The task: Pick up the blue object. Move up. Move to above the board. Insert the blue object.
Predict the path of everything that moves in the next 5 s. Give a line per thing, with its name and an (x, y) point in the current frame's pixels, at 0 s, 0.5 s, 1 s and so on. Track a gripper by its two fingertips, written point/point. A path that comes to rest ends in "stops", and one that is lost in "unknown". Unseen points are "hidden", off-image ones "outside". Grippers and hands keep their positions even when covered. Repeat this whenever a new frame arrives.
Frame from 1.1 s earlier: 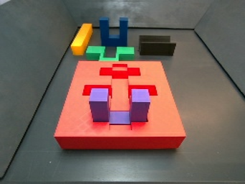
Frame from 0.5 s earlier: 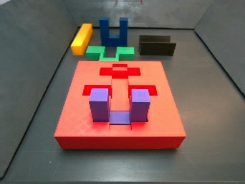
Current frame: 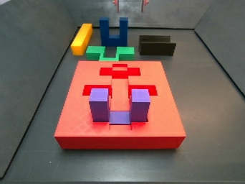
blue U-shaped block: (114, 33) (114, 33) (114, 33) (116, 33) (116, 33) (115, 33) (116, 32) (117, 19) hidden hidden hidden
gripper: (142, 11)/(118, 11) (140, 19)/(117, 19) (138, 25)/(116, 25) (133, 28)/(119, 28) (131, 28)/(121, 28) (130, 28)/(120, 28) (131, 27)/(121, 27) (132, 13)/(121, 13) outside outside outside

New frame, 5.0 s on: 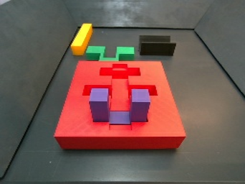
blue U-shaped block: hidden hidden (116, 2) (121, 14) (123, 28) (122, 40) (122, 49) (122, 51) (122, 52) (123, 53) (120, 55)
gripper: outside outside outside (153, 9)/(134, 8) (150, 24)/(132, 23) (147, 34)/(130, 33) (146, 44)/(129, 43) (146, 47)/(129, 46) (146, 47)/(130, 46) (146, 48)/(130, 47) (144, 48)/(128, 48)

